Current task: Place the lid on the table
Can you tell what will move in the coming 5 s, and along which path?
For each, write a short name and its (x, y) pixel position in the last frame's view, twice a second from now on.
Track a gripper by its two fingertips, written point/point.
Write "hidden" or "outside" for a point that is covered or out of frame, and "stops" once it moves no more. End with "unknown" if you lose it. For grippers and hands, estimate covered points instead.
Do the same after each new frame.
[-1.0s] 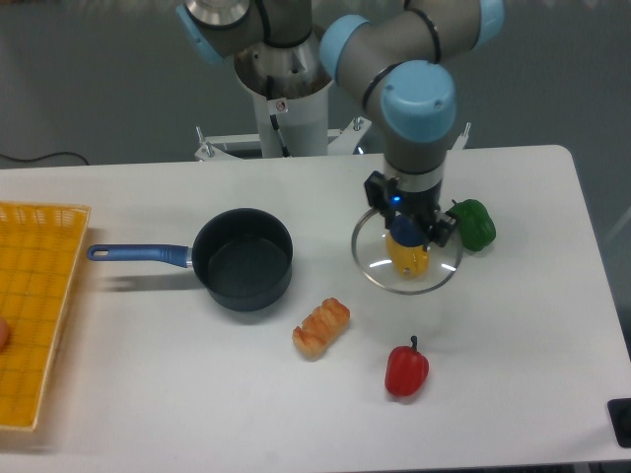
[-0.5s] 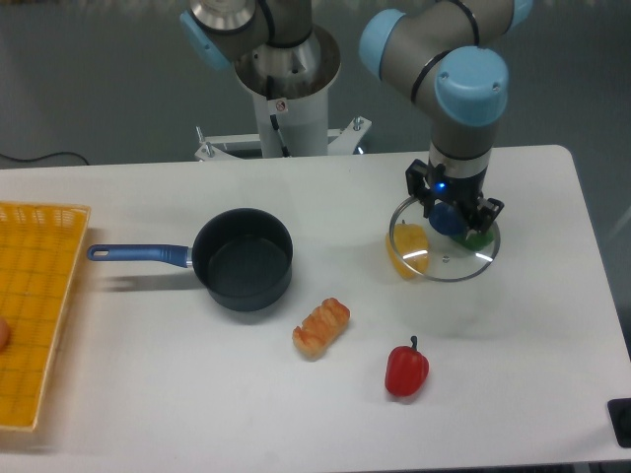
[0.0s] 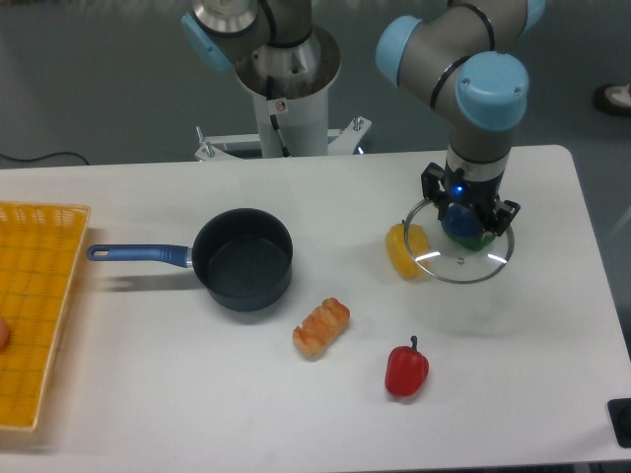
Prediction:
glass lid with blue knob: (458, 239) (469, 255) (481, 283) (481, 300) (476, 307) (473, 310) (470, 312) (469, 313) (467, 315) stops
gripper: (471, 231)/(448, 218) (482, 248)/(459, 236) (495, 275)/(472, 263) (496, 298)/(474, 285) (489, 304)/(467, 292) (487, 306)/(465, 293) (485, 310)/(462, 296) (485, 311)/(461, 297) (483, 314)/(459, 300) (481, 315)/(457, 299) (479, 317)/(454, 301)

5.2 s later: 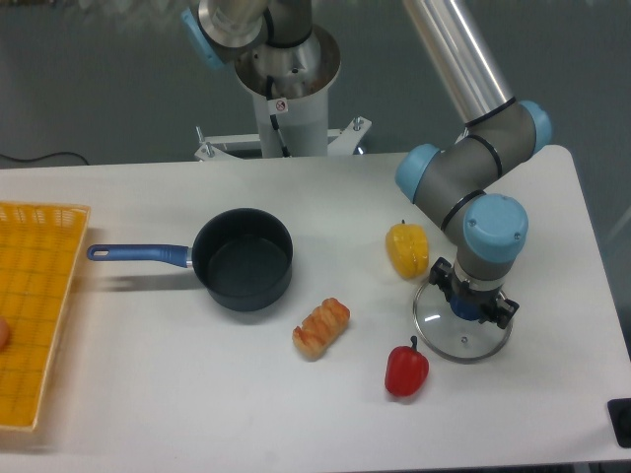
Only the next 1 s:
gripper: (479, 318)/(454, 301) (486, 320)/(452, 297) (492, 321)/(448, 293)

